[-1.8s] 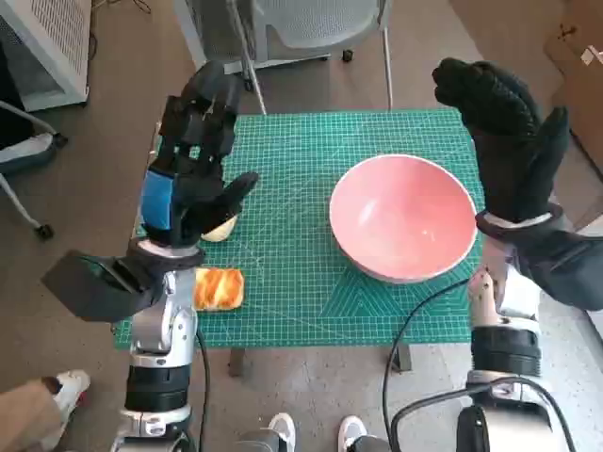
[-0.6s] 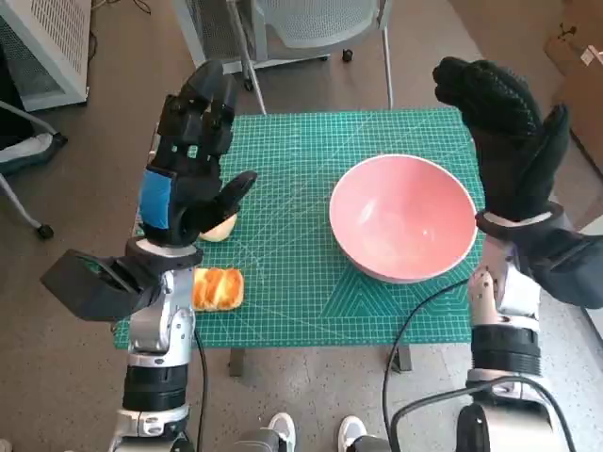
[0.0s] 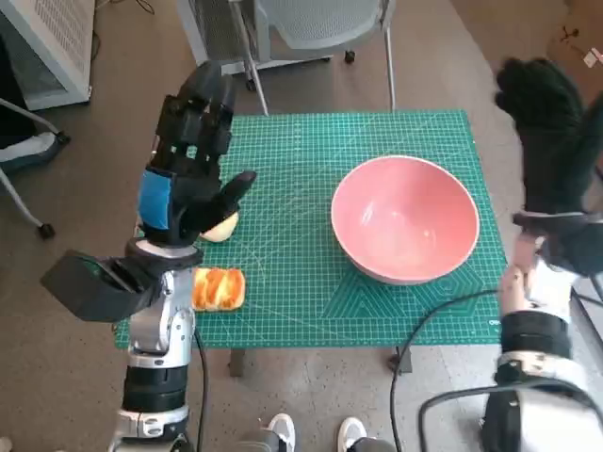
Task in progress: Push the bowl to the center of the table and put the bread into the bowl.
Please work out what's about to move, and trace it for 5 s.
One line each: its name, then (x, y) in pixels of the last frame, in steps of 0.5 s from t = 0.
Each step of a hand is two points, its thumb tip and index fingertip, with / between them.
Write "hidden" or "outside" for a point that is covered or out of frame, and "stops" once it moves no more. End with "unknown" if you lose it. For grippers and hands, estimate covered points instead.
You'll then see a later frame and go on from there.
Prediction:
pink bowl: (403, 218) (403, 218) (403, 218) (377, 224) (343, 230) (320, 231) stops
left robot hand: (253, 174)/(229, 78) (253, 178)/(229, 80) (253, 182)/(228, 86) (246, 188)/(221, 95) (238, 193)/(210, 103) (229, 199)/(195, 110) (217, 217)/(188, 128) (203, 253)/(194, 160) (189, 289)/(200, 191) (190, 319)/(210, 235) (201, 315)/(221, 251)
right robot hand: (601, 98)/(509, 65) (570, 123)/(496, 109) (526, 149)/(470, 151) (480, 158)/(433, 161) (440, 150)/(397, 154) (431, 123)/(384, 128) (471, 106)/(409, 99) (523, 111)/(436, 82) (576, 117)/(462, 64) stops

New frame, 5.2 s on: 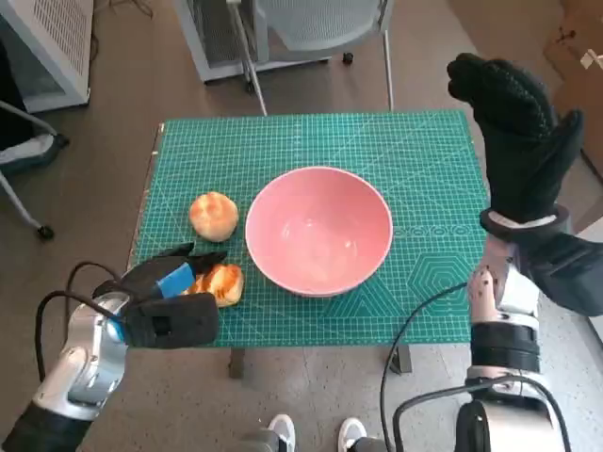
long ridged bread: (204, 287) (207, 291) (204, 225) (239, 221) (275, 217) (310, 213) (289, 245) (328, 229) stops
left robot hand: (205, 310)/(225, 254) (203, 312)/(230, 270) (188, 247)/(234, 189) (224, 240)/(269, 189) (259, 234)/(303, 188) (294, 227)/(338, 187) (288, 212)/(338, 149) (237, 197)/(278, 117) (192, 213)/(225, 130) (192, 227)/(223, 153) (198, 235)/(231, 173)
right robot hand: (576, 112)/(458, 61) (585, 110)/(462, 58) (590, 112)/(465, 58) (594, 116)/(474, 60) (599, 120)/(482, 62) (601, 124)/(490, 64) (601, 128)/(489, 68) (592, 128)/(480, 71) (588, 129)/(476, 73) (582, 126)/(470, 74) (583, 126)/(469, 74)

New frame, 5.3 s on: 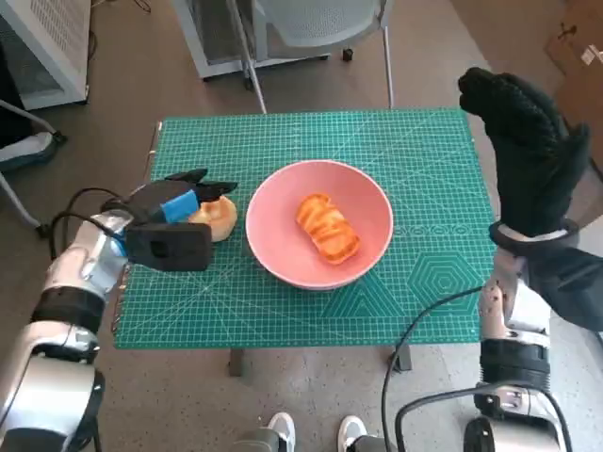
round bread bun: (214, 216) (214, 216) (208, 211) (230, 157) (297, 162) (321, 183) (309, 197) (298, 205) (294, 219) (306, 243) (308, 249)
left robot hand: (202, 239)/(236, 186) (215, 235)/(241, 195) (212, 230)/(234, 200) (229, 182)/(256, 139) (287, 189)/(328, 149) (307, 210)/(355, 172) (301, 223)/(352, 166) (301, 219)/(346, 134) (293, 201)/(310, 88) (262, 174)/(223, 40) (257, 177)/(225, 50)
right robot hand: (584, 126)/(469, 74) (591, 130)/(476, 74) (595, 133)/(481, 77) (598, 130)/(481, 73) (587, 128)/(475, 75) (588, 129)/(474, 75) (597, 135)/(482, 75) (600, 138)/(485, 76) (599, 136)/(483, 74) (598, 122)/(479, 66) (589, 111)/(470, 58)

